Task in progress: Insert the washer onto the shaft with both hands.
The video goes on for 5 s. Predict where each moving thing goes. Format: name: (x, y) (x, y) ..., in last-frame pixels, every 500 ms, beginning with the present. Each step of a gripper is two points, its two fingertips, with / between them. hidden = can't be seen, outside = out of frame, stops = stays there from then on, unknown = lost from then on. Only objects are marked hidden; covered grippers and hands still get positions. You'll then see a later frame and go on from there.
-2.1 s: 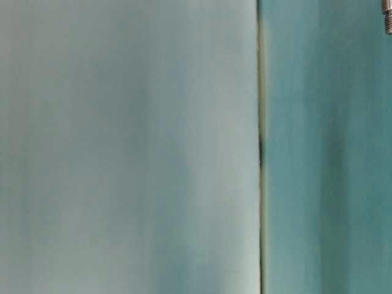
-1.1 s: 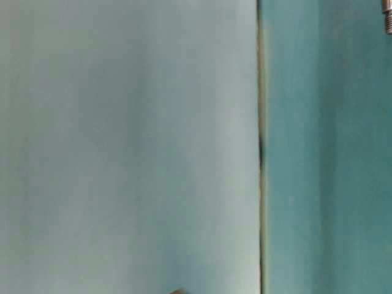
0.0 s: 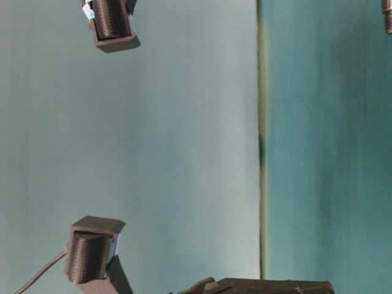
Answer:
left gripper: (331, 286)/(334, 293) (358, 284)/(363, 293) (379, 280)/(388, 293) (371, 273)/(390, 291) (363, 266)/(391, 288) (376, 267)/(391, 290) (390, 268)/(391, 292) (391, 268)/(391, 293) (391, 268)/(391, 293) (391, 268)/(391, 293) (391, 269)/(391, 291)
right gripper: outside outside outside outside (346, 0)/(368, 0) (359, 0)/(379, 0) (371, 0)/(390, 0) (379, 0)/(391, 0) (385, 0)/(391, 0) (391, 0)/(391, 0) (391, 0)/(391, 0)

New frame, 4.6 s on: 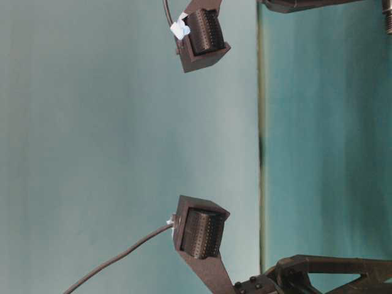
threaded steel shaft: (388, 7) (388, 7) (388, 7) (388, 7) (388, 7) (384, 8) (380, 10) (369, 15) (352, 21) (335, 26) (334, 24)
metal washer: hidden hidden hidden hidden hidden hidden (381, 271) (362, 257) (331, 235) (301, 213) (297, 198)
left gripper: (391, 268)/(391, 293) (391, 269)/(391, 290) (391, 270)/(391, 286) (391, 271)/(391, 282) (391, 271)/(391, 282) (391, 277)/(391, 289) (388, 273)/(391, 284) (366, 255)/(373, 263) (335, 233)/(342, 238) (306, 212)/(311, 213) (302, 196)/(307, 197)
right gripper: (391, 0)/(391, 0) (391, 0)/(391, 0) (391, 0)/(391, 0) (391, 0)/(391, 0) (391, 0)/(391, 0) (387, 0)/(391, 0) (381, 0)/(391, 0) (373, 1)/(382, 0) (362, 2)/(370, 0) (352, 4)/(357, 0) (351, 2)/(356, 0)

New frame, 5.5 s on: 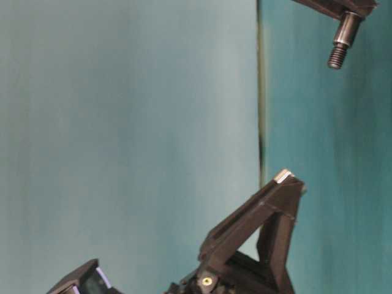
threaded steel shaft: (345, 33) (346, 40) (346, 51) (345, 61) (345, 64) (343, 65) (339, 67) (338, 66) (335, 71) (332, 75) (328, 82)
metal washer: (290, 183) (296, 156) (291, 143) (289, 136) (296, 124) (309, 113) (323, 113) (318, 107) (318, 100) (320, 92) (323, 91)
left gripper: (295, 180)/(299, 179) (300, 154)/(304, 153) (294, 139)/(297, 137) (292, 131)/(295, 128) (299, 120)/(302, 117) (313, 107)/(316, 103) (326, 107)/(329, 104) (322, 100)/(325, 97) (322, 93)/(324, 89) (323, 85)/(324, 80) (326, 84)/(329, 79)
right gripper: (366, 12)/(373, 7) (366, 20)/(374, 15) (365, 32)/(374, 27) (365, 42)/(374, 37) (365, 45)/(375, 40) (363, 47)/(373, 42) (360, 49)/(369, 45) (360, 49)/(370, 45) (358, 55)/(368, 51) (355, 62)/(366, 57) (351, 67)/(361, 63)

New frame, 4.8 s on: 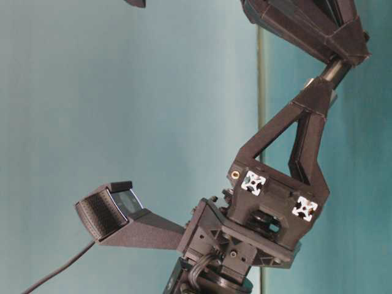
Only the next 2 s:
threaded steel shaft: (333, 76) (323, 89) (321, 91) (327, 88) (320, 93)
metal washer: (320, 92) (326, 89) (328, 88) (334, 84) (326, 85)
left gripper: (323, 86)/(326, 80) (330, 82)/(333, 77) (331, 80)/(334, 75) (337, 76)/(341, 71) (329, 82)/(340, 69)
right gripper: (356, 62)/(366, 58) (345, 73)/(353, 69) (344, 75)/(352, 72) (350, 72)/(359, 68) (341, 75)/(350, 71)

